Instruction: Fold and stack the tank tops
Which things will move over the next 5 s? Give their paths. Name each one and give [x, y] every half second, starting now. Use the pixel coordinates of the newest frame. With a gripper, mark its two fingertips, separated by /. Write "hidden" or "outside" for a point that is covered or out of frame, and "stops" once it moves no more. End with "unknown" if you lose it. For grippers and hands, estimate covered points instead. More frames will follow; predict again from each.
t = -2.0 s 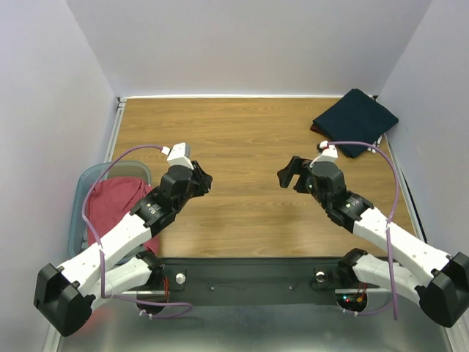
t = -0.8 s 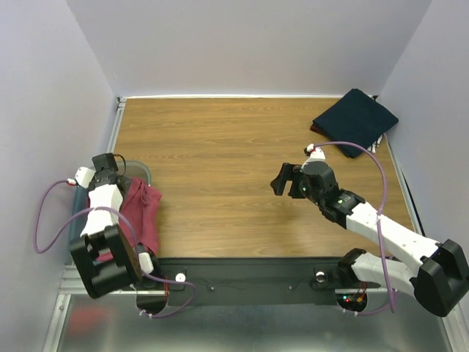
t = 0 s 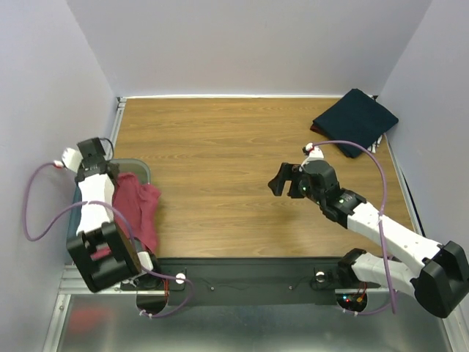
red tank top: [126, 214] [162, 94] [245, 185] [245, 187] [245, 187] [245, 187] [245, 187] [244, 186] [244, 186] [243, 186] [246, 123]
robot's left gripper: [112, 175]/[112, 175] [159, 91]/[159, 91] [206, 190]/[216, 186] [218, 183]/[227, 180] [229, 173]/[238, 171] [220, 161]/[230, 159] [213, 168]/[222, 164] [214, 164]/[223, 159] [217, 163]/[226, 159] [221, 159]/[221, 159] [185, 89]/[185, 89]
robot's right gripper: [269, 183]/[290, 183] [272, 163]/[295, 165] [283, 166]/[306, 170] [273, 190]/[294, 194] [266, 185]/[276, 188] [268, 187]/[269, 187] [269, 187]/[269, 187] [269, 187]/[269, 187] [269, 186]/[269, 186] [267, 175]/[268, 175] [287, 92]/[287, 93]

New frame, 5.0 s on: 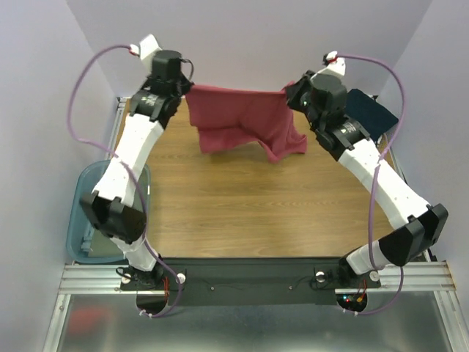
red tank top: [246, 119] [254, 109] [278, 149] [248, 173] [244, 176] [244, 176] [248, 177] stops
robot's left gripper: [181, 82]/[181, 82] [174, 76]/[174, 76] [208, 133]/[208, 133] [190, 170]/[190, 170] [188, 172]/[188, 172] [188, 175]/[188, 175] [190, 175]/[192, 173] [197, 191]/[204, 186] [202, 211]/[209, 208] [205, 208]/[205, 208] [196, 194]/[196, 194]
robot's right gripper: [289, 87]/[289, 87] [325, 73]/[326, 73] [273, 75]/[274, 75] [251, 126]/[271, 128] [281, 211]/[291, 213] [271, 223]/[279, 224] [285, 212]/[285, 212] [304, 203]/[304, 203] [303, 200]/[303, 200] [300, 200]/[307, 203] [299, 205]/[314, 211]

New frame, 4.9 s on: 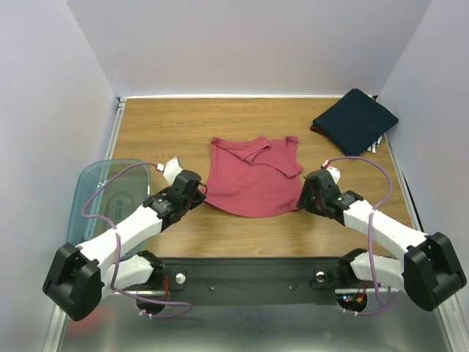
red tank top: [254, 176] [244, 179] [243, 180] [250, 171] [250, 173] [244, 179] [243, 180] [243, 177] [239, 183] stops
robot's left gripper: [200, 194]/[200, 194] [182, 187]/[182, 187] [186, 189]/[186, 189] [185, 181]/[185, 181] [185, 183]/[185, 183] [186, 185]/[186, 185] [186, 185]/[186, 185] [179, 158]/[179, 158] [184, 168]/[184, 168] stops
robot's right gripper: [299, 203]/[312, 208] [294, 206]/[309, 212] [281, 197]/[293, 202] [282, 188]/[282, 188] [299, 182]/[313, 186] [283, 213]/[294, 216] [269, 206]/[275, 208] [293, 194]/[294, 195] [290, 206]/[299, 207] [277, 228]/[283, 229] [266, 226]/[273, 228]

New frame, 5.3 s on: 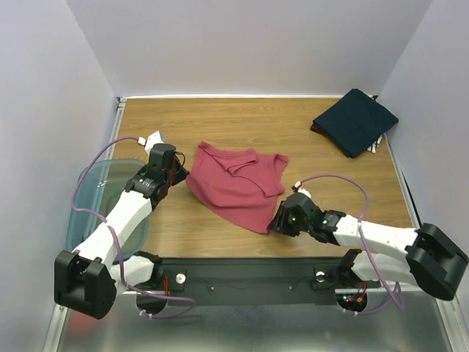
red tank top: [239, 184] [239, 184] [239, 184] [239, 184] [239, 184] [239, 184] [239, 184] [239, 184] [239, 184] [240, 183] [246, 172]
robot's left gripper: [183, 170]/[183, 170] [183, 170]/[183, 170] [183, 171]/[183, 171] [183, 170]/[183, 170] [183, 170]/[183, 170] [184, 171]/[184, 171] [184, 172]/[184, 172] [184, 173]/[184, 173] [184, 173]/[184, 173] [181, 173]/[181, 173] [166, 137]/[166, 137]
robot's right gripper: [268, 227]/[274, 229] [271, 231]/[276, 233] [267, 230]/[272, 231] [267, 229]/[272, 230] [265, 228]/[271, 229] [264, 228]/[269, 229] [261, 226]/[267, 227] [260, 227]/[267, 229] [261, 230]/[265, 231] [270, 227]/[270, 227] [298, 143]/[298, 143]

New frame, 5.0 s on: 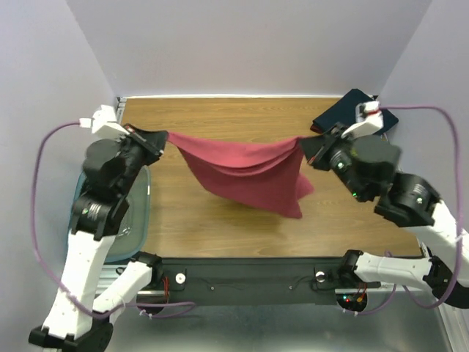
red tank top: [246, 172] [237, 164] [237, 107] [242, 92] [249, 144] [253, 160] [254, 163] [254, 164] [254, 164] [252, 160] [257, 155]
robot's left gripper: [164, 134]/[164, 134] [164, 95]/[164, 95] [188, 38]/[188, 38] [181, 66]/[181, 66] [204, 186]/[204, 186] [200, 199]/[200, 199] [198, 200]/[198, 200] [193, 204]/[202, 194] [198, 155]/[203, 151] [203, 145]/[208, 143] [199, 142]/[201, 141]
robot's right gripper: [301, 137]/[301, 137] [302, 99]/[302, 99] [292, 57]/[292, 57] [300, 57]/[300, 57] [298, 187]/[298, 187] [307, 203]/[307, 203] [311, 197]/[312, 198] [311, 196]/[318, 200] [292, 175]/[299, 179] [283, 154]/[290, 157] [284, 135]/[295, 137]

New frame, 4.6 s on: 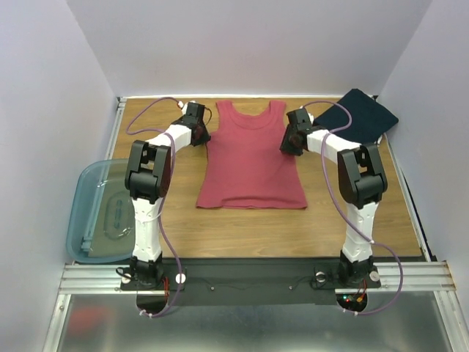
red tank top: [251, 158] [259, 154] [262, 153] [262, 153] [262, 153] [263, 155] [263, 157] [264, 159] [254, 163] [243, 167] [242, 168]
robot's left gripper: [201, 142]/[206, 140] [197, 145]/[200, 144] [195, 154]/[201, 151] [185, 146]/[191, 142] [187, 146]/[192, 143] [192, 153]/[199, 148] [207, 167]/[215, 162] [208, 162]/[214, 158] [205, 158]/[205, 158] [189, 158]/[189, 158] [193, 147]/[193, 147]
robot's right gripper: [284, 149]/[291, 151] [284, 136]/[297, 137] [257, 147]/[270, 147] [217, 201]/[223, 199] [218, 201]/[224, 199] [228, 206]/[228, 206] [240, 220]/[240, 220] [237, 219]/[237, 219] [235, 223]/[235, 223] [214, 228]/[214, 228] [208, 222]/[208, 222]

